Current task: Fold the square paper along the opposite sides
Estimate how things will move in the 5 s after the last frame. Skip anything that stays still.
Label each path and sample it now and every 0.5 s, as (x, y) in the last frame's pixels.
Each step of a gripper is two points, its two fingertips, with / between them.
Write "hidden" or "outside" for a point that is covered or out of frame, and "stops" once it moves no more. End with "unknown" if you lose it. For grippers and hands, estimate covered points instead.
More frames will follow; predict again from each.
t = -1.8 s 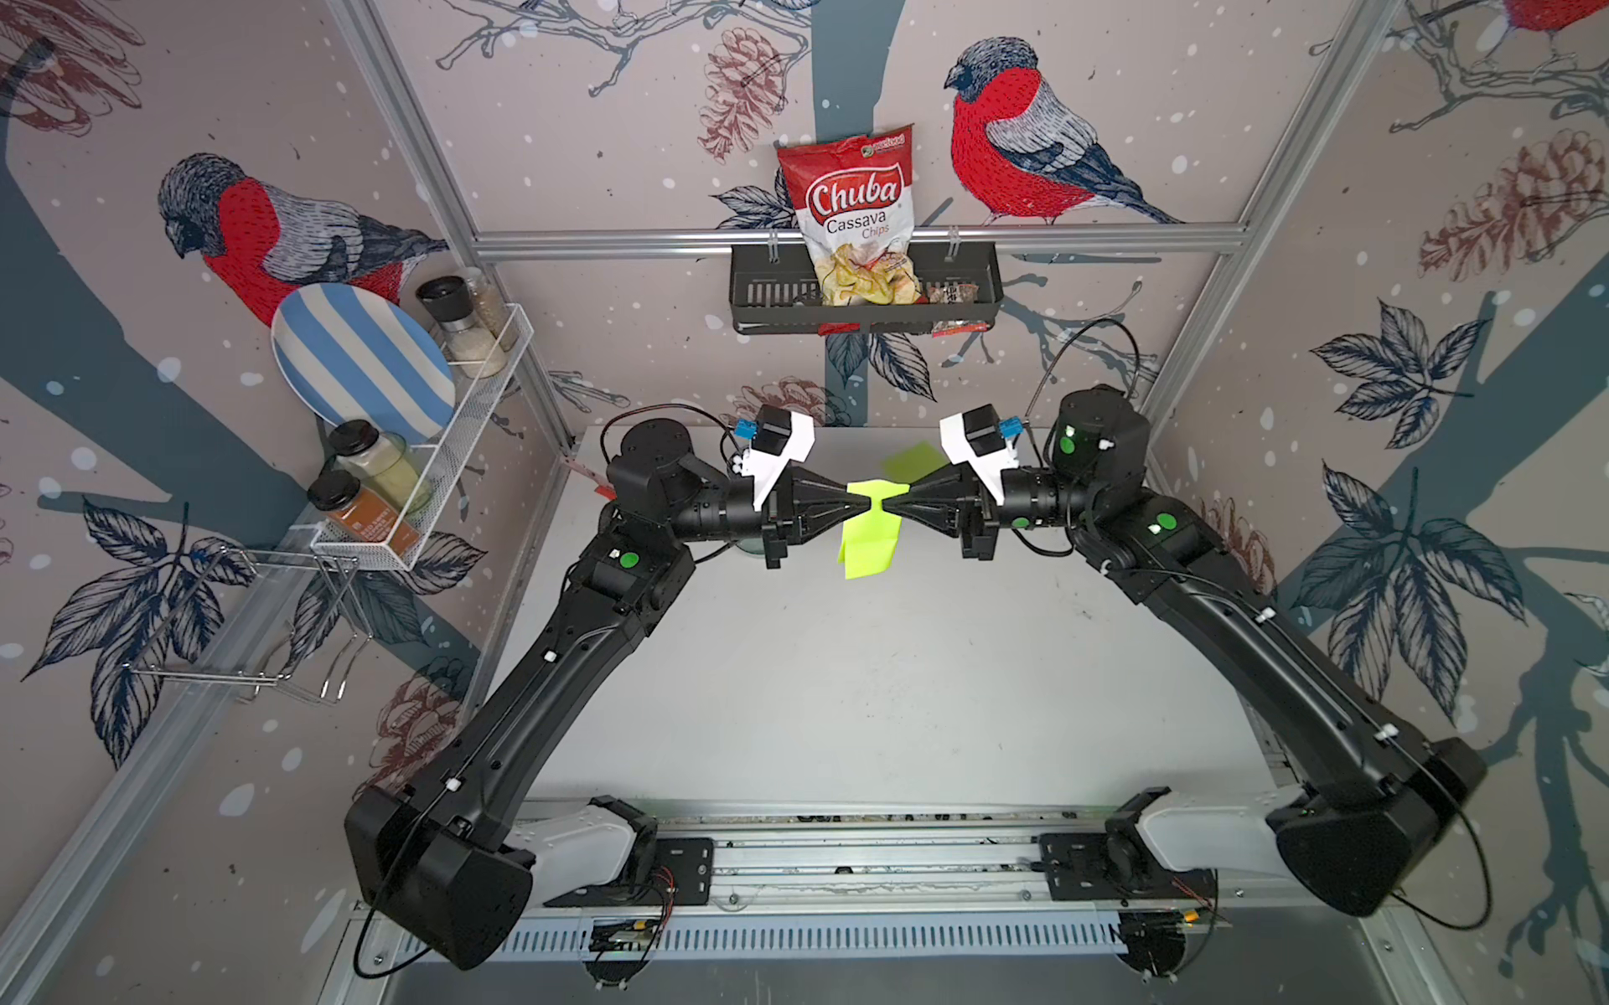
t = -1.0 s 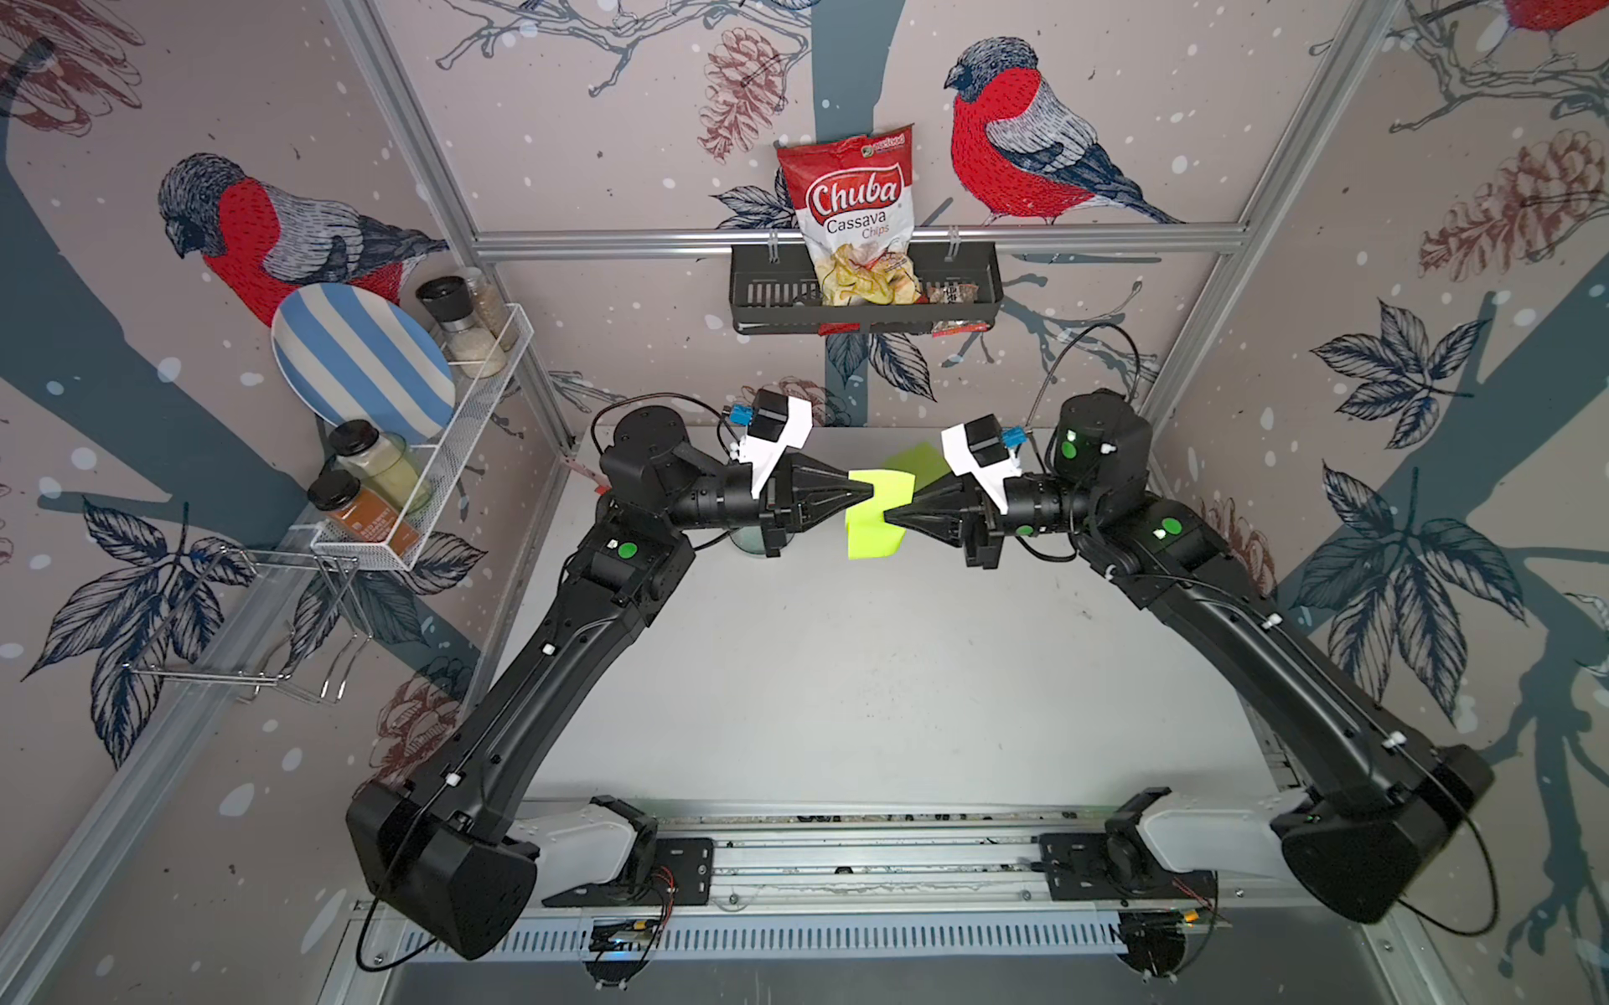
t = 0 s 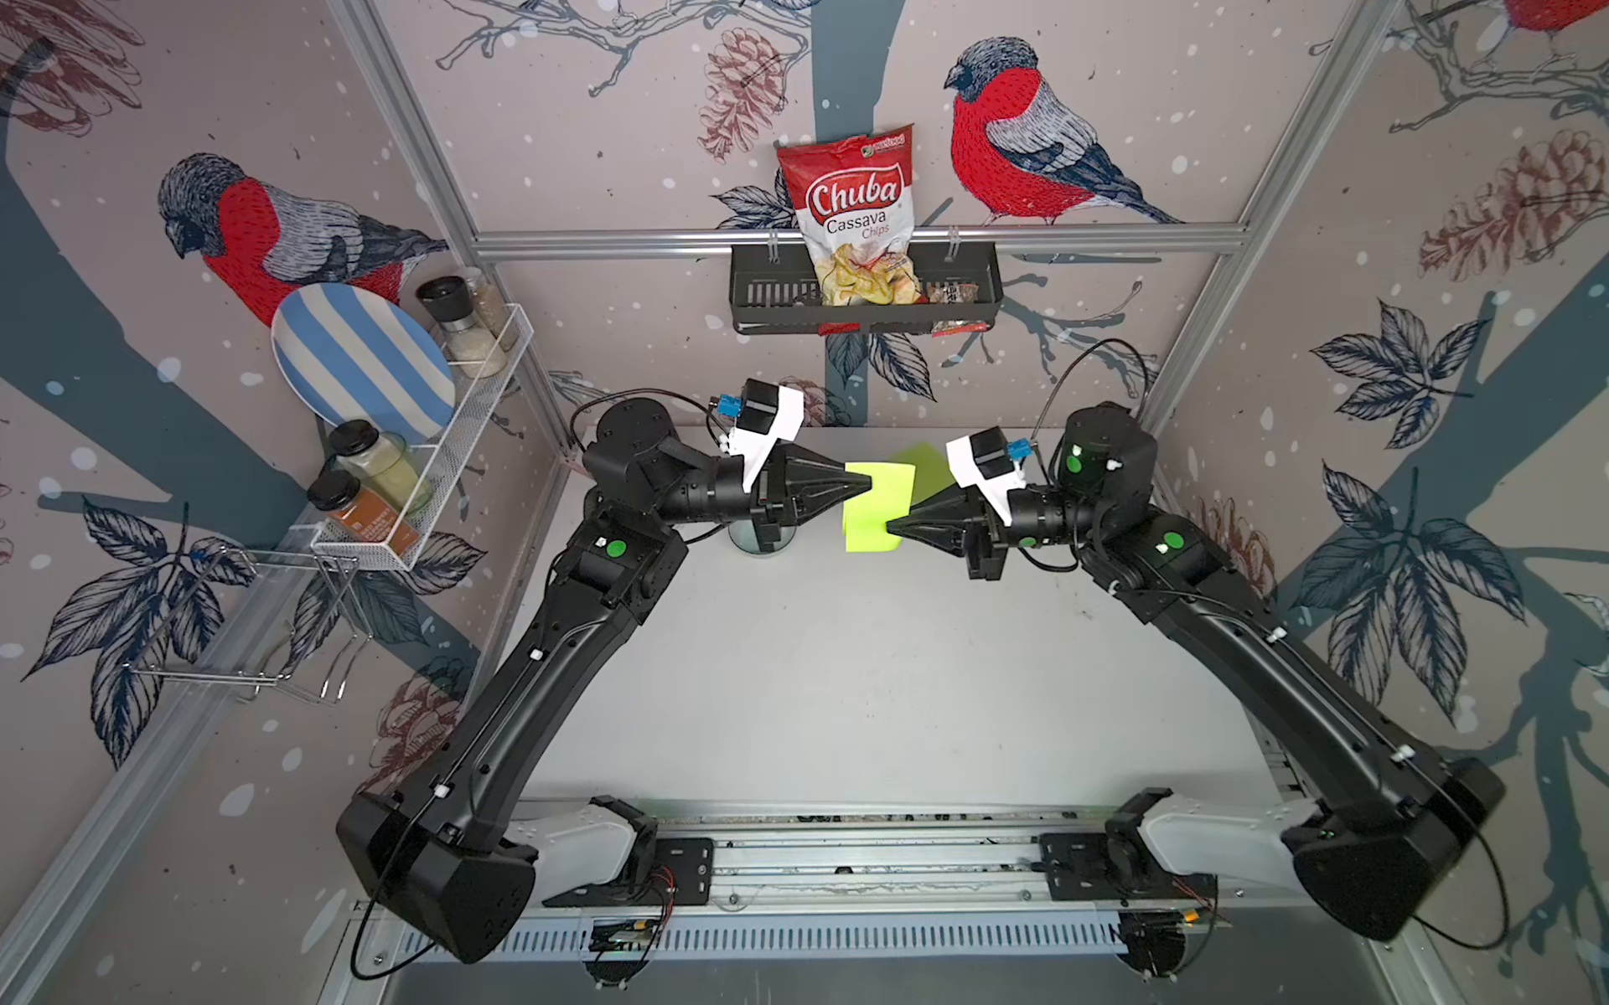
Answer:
lime green paper: (877, 505) (875, 500) (875, 500) (875, 499) (875, 497) (874, 495) (871, 498) (872, 553) (879, 601) (876, 617) (880, 618)
robot's left gripper: (870, 479)/(870, 480) (868, 474)/(868, 475) (867, 473)/(867, 474) (867, 471)/(867, 473) (867, 472)/(867, 473) (867, 472)/(867, 473) (861, 468)/(861, 469) (883, 544)/(884, 544) (880, 585)/(880, 586) (868, 591)/(869, 591) (840, 588)/(869, 592)
robot's right gripper: (889, 525)/(889, 524) (887, 537)/(887, 529) (891, 539)/(891, 536) (891, 542)/(891, 534) (892, 543)/(892, 541) (895, 547)/(895, 543) (930, 559)/(971, 505) (1044, 482)/(1111, 481) (1041, 482)/(1102, 488) (1029, 486)/(1088, 490) (1024, 490)/(1081, 494)

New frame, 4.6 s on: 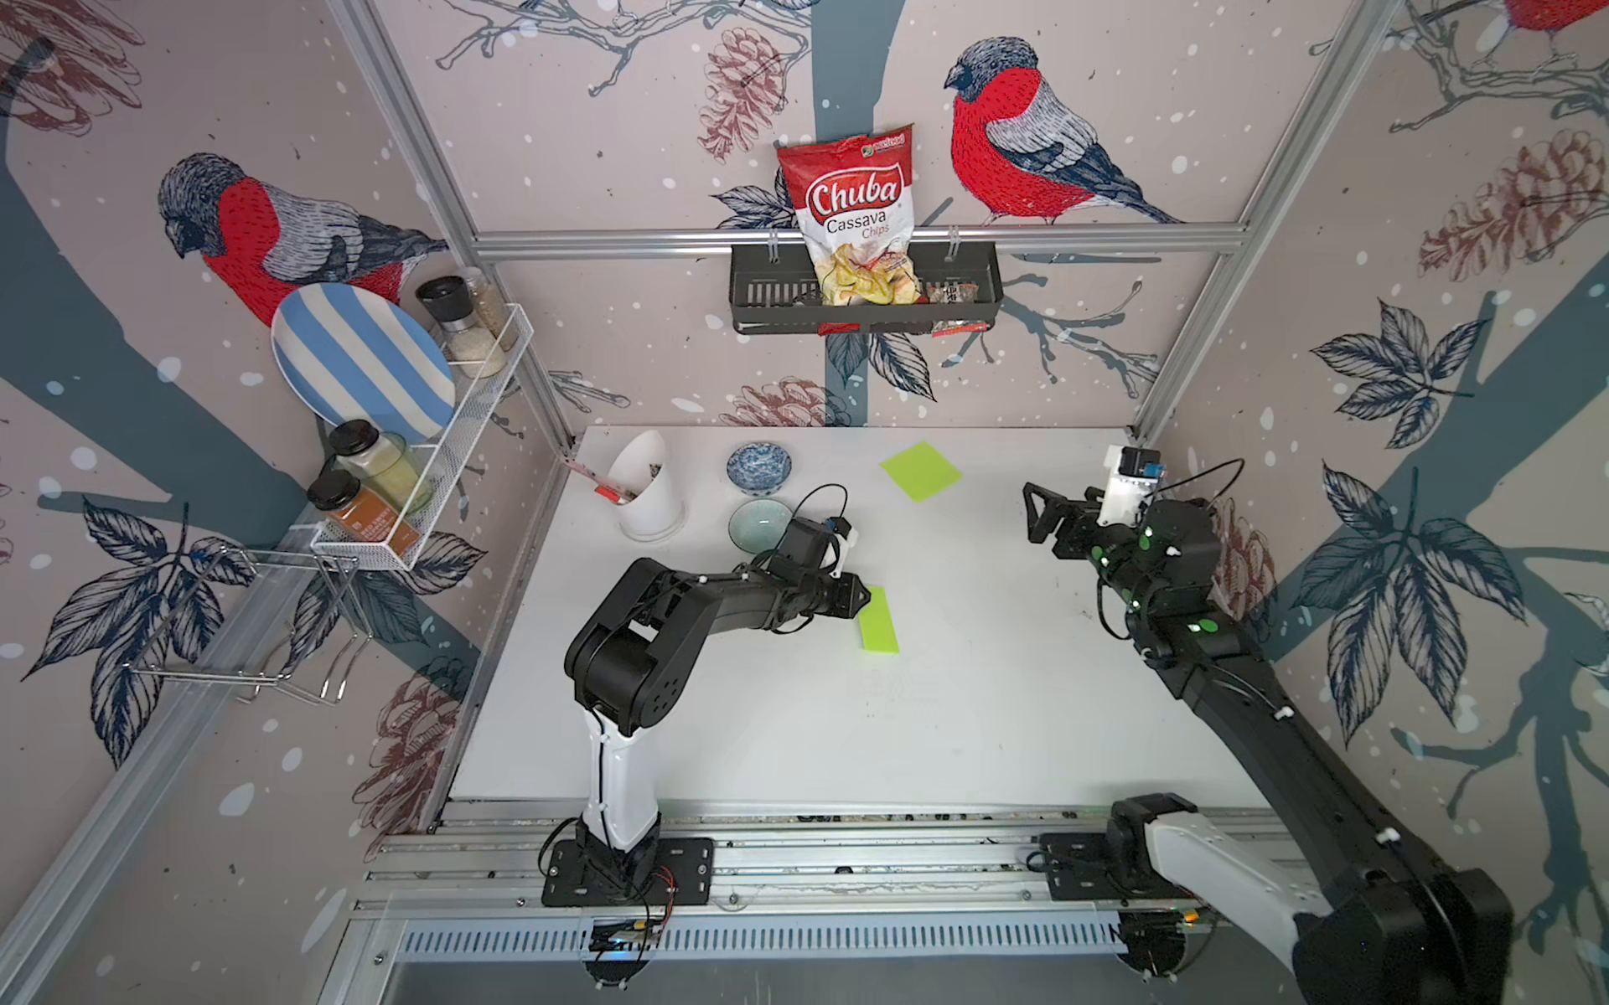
lime green paper: (923, 470) (923, 470) (923, 470) (923, 470) (921, 470) (925, 491) (936, 538) (948, 585) stops
robot's left gripper: (859, 596)/(871, 597) (835, 588)/(864, 592) (857, 521)/(858, 521) (848, 481)/(849, 481) (839, 482)/(840, 482) (845, 487)/(845, 487) (883, 512)/(884, 512) (904, 526)/(905, 526) (926, 540)/(927, 541) (937, 575)/(937, 575) (936, 577)/(936, 578)
robot's right gripper: (1029, 487)/(1087, 491) (1022, 489)/(1080, 493) (993, 485)/(995, 486) (931, 466)/(932, 466) (911, 475)/(912, 475) (922, 508)/(922, 508) (951, 595)/(951, 595) (979, 594)/(980, 594) (1004, 583)/(1026, 592) (980, 590)/(1001, 602) (962, 592)/(981, 603)

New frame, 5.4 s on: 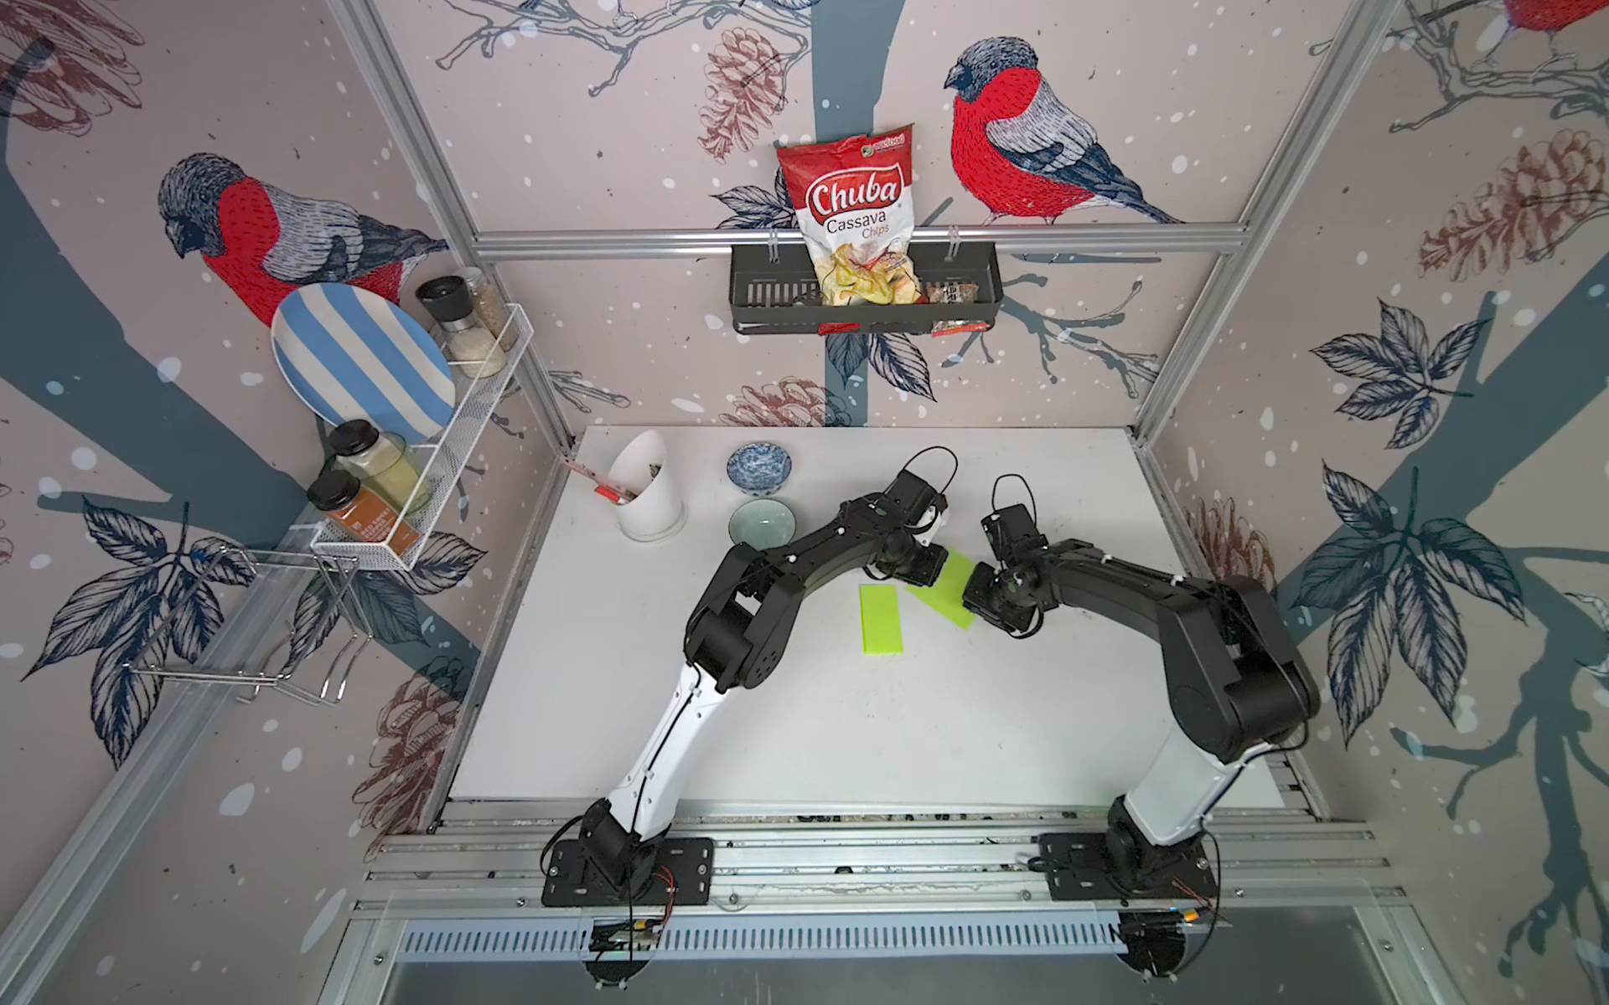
lime green paper: (950, 585) (950, 585) (950, 583) (947, 584) (943, 585) (960, 544) (957, 489) (944, 469) (937, 472) (929, 476) (926, 465)
robot's left gripper: (935, 579)/(936, 579) (937, 581)/(938, 581) (940, 582)/(940, 582) (940, 585)/(940, 585) (954, 510)/(955, 510) (908, 423)/(909, 423) (864, 426)/(898, 463) (895, 451)/(906, 506) (903, 459)/(907, 491) (904, 468)/(905, 474) (901, 466)/(901, 467)
robot's right gripper: (966, 605)/(986, 616) (967, 598)/(985, 609) (959, 590)/(977, 602) (959, 591)/(967, 596) (955, 587)/(962, 591) (973, 560)/(981, 563) (974, 486)/(980, 482) (973, 479)/(975, 467) (965, 482)/(967, 470) (958, 486)/(959, 474) (960, 481)/(966, 456)

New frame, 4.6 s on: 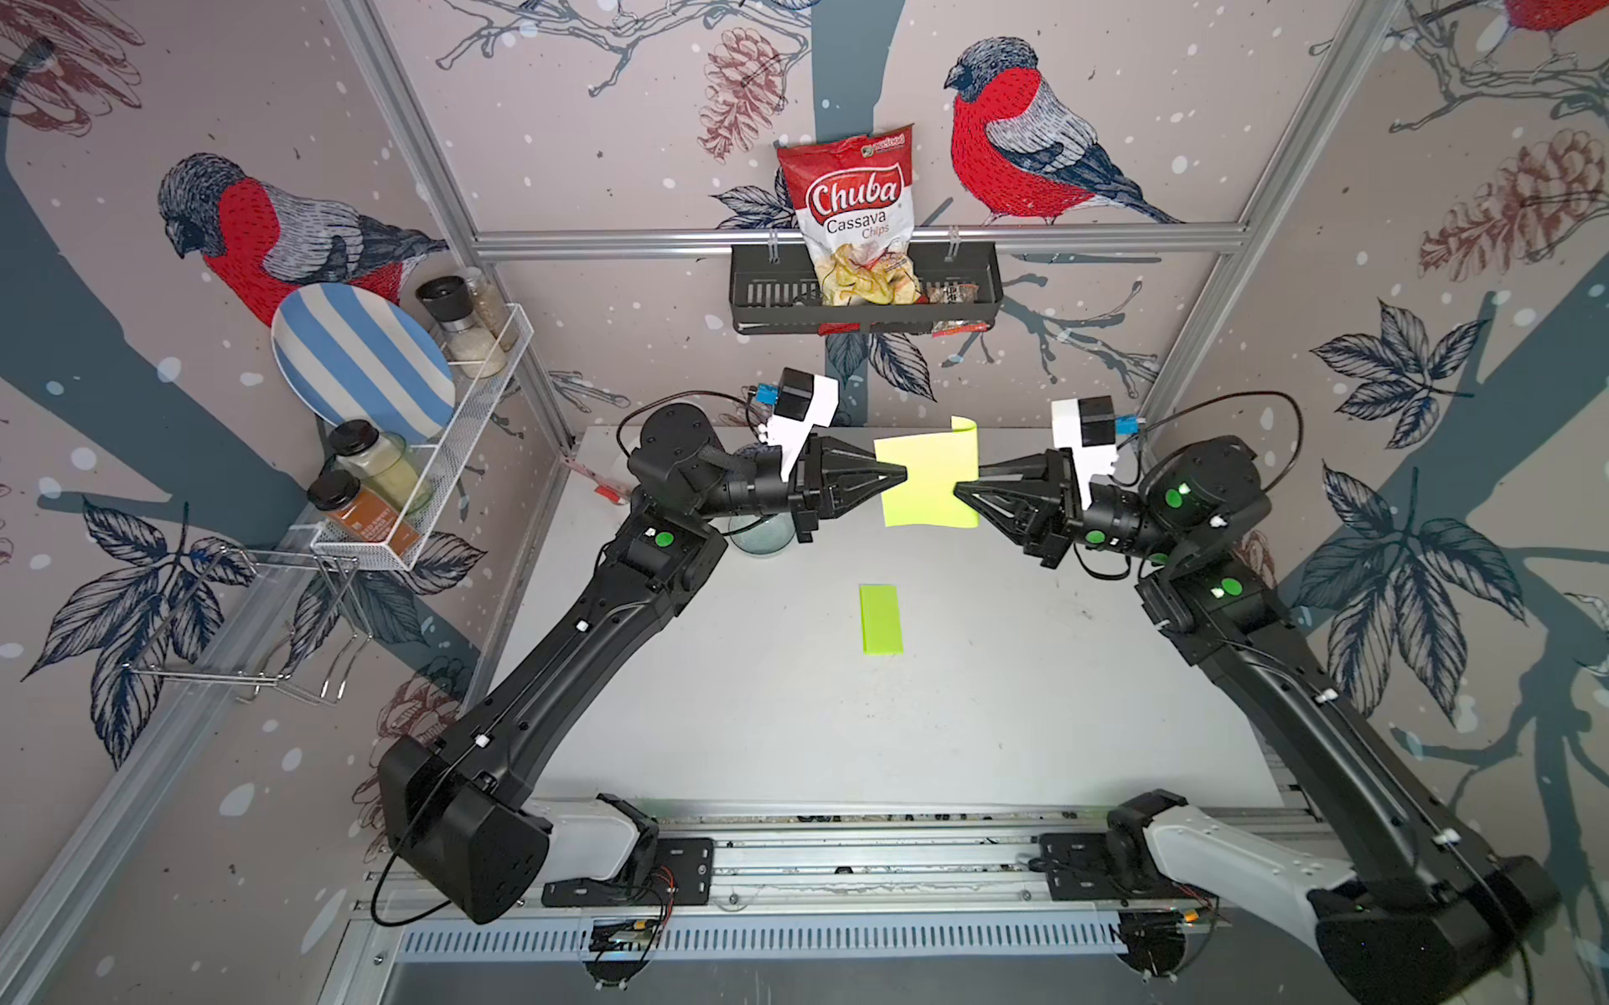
robot's right gripper: (957, 487)/(959, 475) (968, 464)/(980, 439) (1001, 422)/(1024, 404) (980, 477)/(988, 445) (968, 500)/(972, 462) (948, 517)/(950, 478) (924, 513)/(925, 474) (911, 506)/(913, 473) stops

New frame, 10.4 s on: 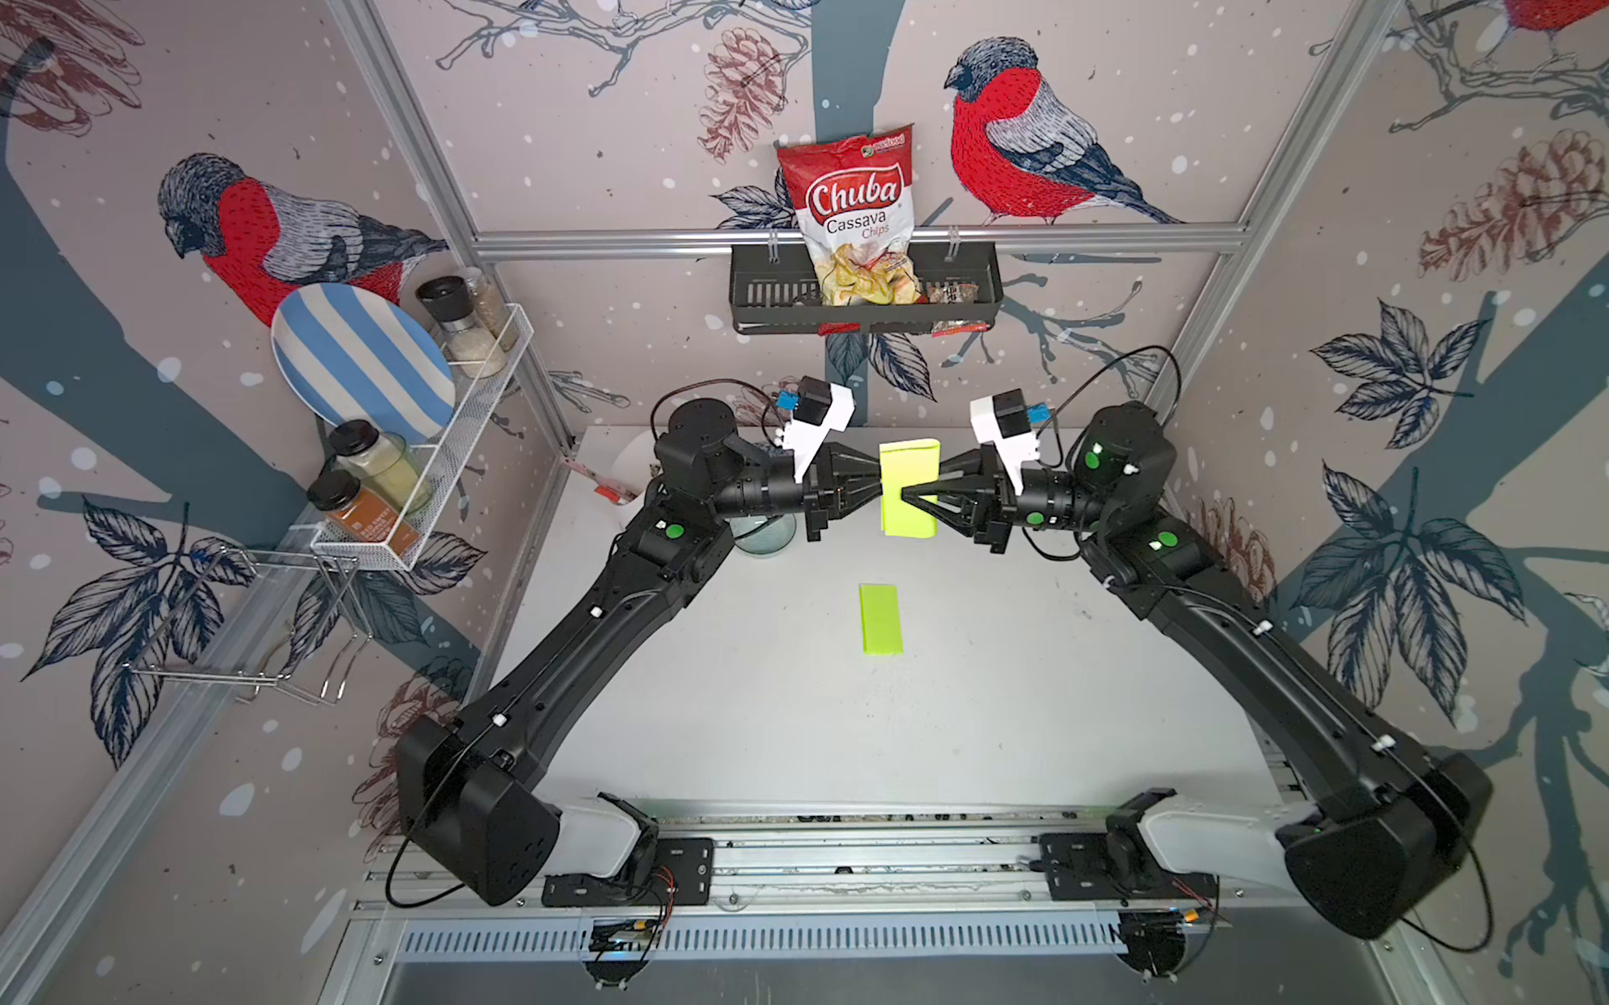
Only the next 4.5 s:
robot's left gripper: (905, 476)/(906, 476) (906, 476)/(906, 477) (904, 472)/(905, 477) (892, 452)/(901, 485) (864, 439)/(879, 493) (859, 481)/(866, 519) (866, 487)/(869, 518) (870, 492)/(872, 514) stops

